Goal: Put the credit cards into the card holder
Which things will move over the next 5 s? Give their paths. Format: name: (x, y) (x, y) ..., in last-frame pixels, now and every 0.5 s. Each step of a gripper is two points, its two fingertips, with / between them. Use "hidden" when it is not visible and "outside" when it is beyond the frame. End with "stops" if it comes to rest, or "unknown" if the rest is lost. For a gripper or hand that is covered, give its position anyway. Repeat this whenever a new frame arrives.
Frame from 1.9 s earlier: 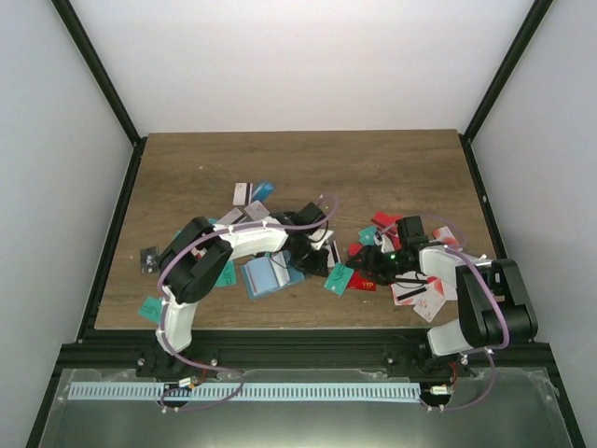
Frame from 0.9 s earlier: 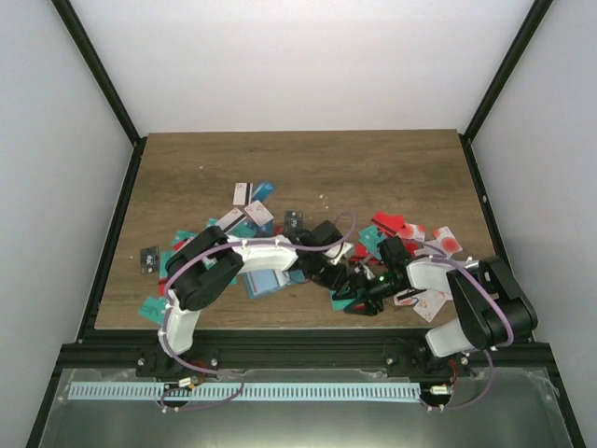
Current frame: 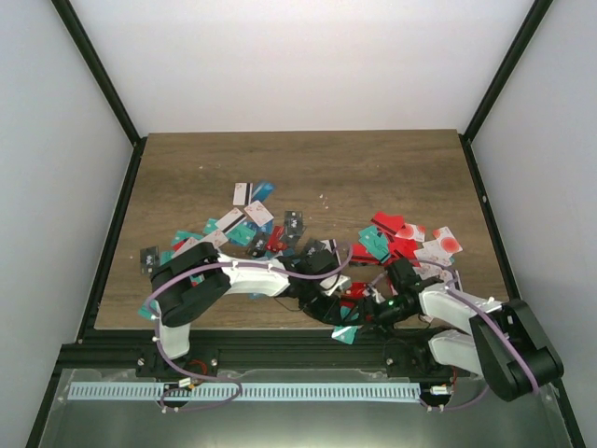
teal credit card: (347, 327) (348, 327) (348, 324) (347, 319) (330, 264) (322, 250) (315, 250) (313, 245) (304, 234) (300, 229) (291, 246)
robot's left gripper: (336, 323)/(340, 324) (337, 324)/(341, 326) (338, 322)/(341, 323) (335, 317)/(339, 319) (307, 249)/(316, 251) (300, 238)/(308, 241) (307, 242)/(312, 244) (310, 236)/(310, 236) (301, 228)/(302, 228) (295, 229)/(300, 227) (251, 257)/(258, 255)
robot's right gripper: (343, 324)/(356, 335) (348, 327)/(363, 338) (343, 325)/(355, 335) (346, 322)/(346, 322) (330, 268)/(330, 268) (321, 248)/(321, 248) (313, 256)/(313, 256) (310, 251)/(308, 250) (309, 242)/(308, 242) (304, 238)/(304, 238) (292, 253)/(292, 253)

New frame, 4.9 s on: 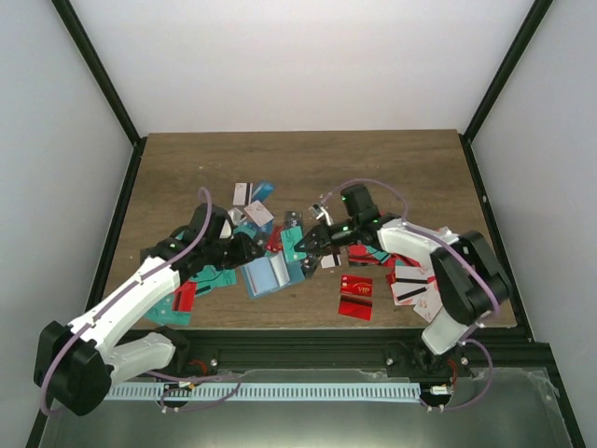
teal credit card: (293, 245) (278, 256) (280, 262) (280, 266) (279, 263) (280, 268) (279, 268) (277, 267) (276, 268) (273, 269) (269, 271)
robot's left gripper: (254, 254)/(261, 250) (252, 266)/(255, 265) (255, 273)/(256, 272) (255, 273)/(256, 273) (255, 270)/(256, 270) (254, 275)/(255, 275) (254, 278)/(255, 277) (250, 280)/(252, 280) stops
robot's right gripper: (295, 249)/(295, 249) (280, 261)/(280, 261) (283, 269)/(283, 269) (284, 272)/(284, 272) (281, 267)/(281, 267) (283, 274)/(283, 274) (281, 273)/(281, 273) (280, 272)/(280, 272) (278, 272)/(278, 272) (275, 274)/(275, 274) (269, 276)/(269, 276)

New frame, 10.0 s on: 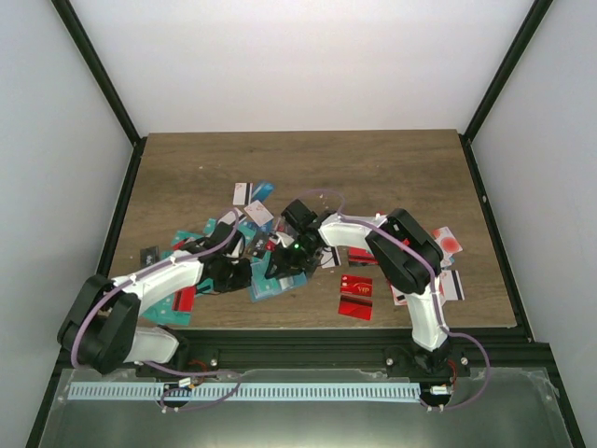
robot's left gripper: (249, 284)/(250, 283) (249, 279)/(249, 279) (261, 270)/(262, 270) (276, 262)/(276, 262) (279, 267)/(280, 267) stops
robot's right gripper: (266, 277)/(274, 278) (265, 268)/(279, 268) (292, 258)/(310, 250) (298, 272)/(310, 256) (296, 274)/(306, 260) (295, 271)/(304, 259) (296, 266)/(302, 258) (297, 268)/(304, 259) (297, 275)/(305, 264) (297, 267)/(306, 256) (292, 260)/(302, 249)

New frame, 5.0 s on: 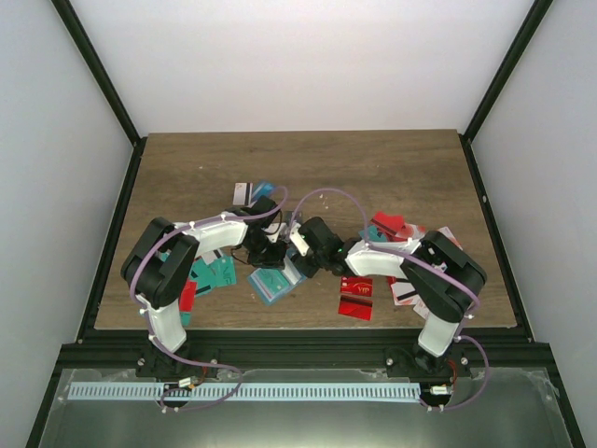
robot's left gripper: (282, 267)/(283, 267) (282, 267)/(283, 267) (270, 263)/(281, 262) (241, 287)/(260, 282) (250, 292)/(265, 284) (254, 287)/(267, 279) (268, 267)/(280, 261) (288, 271)/(296, 267) (285, 272)/(285, 272) stops
robot's right gripper: (293, 260)/(302, 249) (295, 251)/(296, 250) (294, 254)/(294, 254) (300, 267)/(300, 267) (301, 270)/(301, 270) (302, 271)/(302, 271) (300, 273)/(301, 273) (299, 275)/(299, 275) (301, 276)/(301, 275) (297, 276)/(298, 276) (285, 273)/(293, 271)

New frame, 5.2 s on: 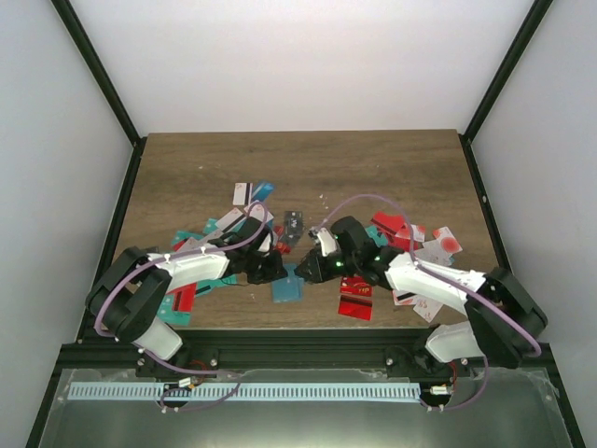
robot's right gripper: (296, 272)/(300, 271) (299, 294)/(299, 294) (293, 292)/(293, 292) (302, 297)/(302, 297) (302, 297)/(302, 297) (299, 292)/(299, 292) stops

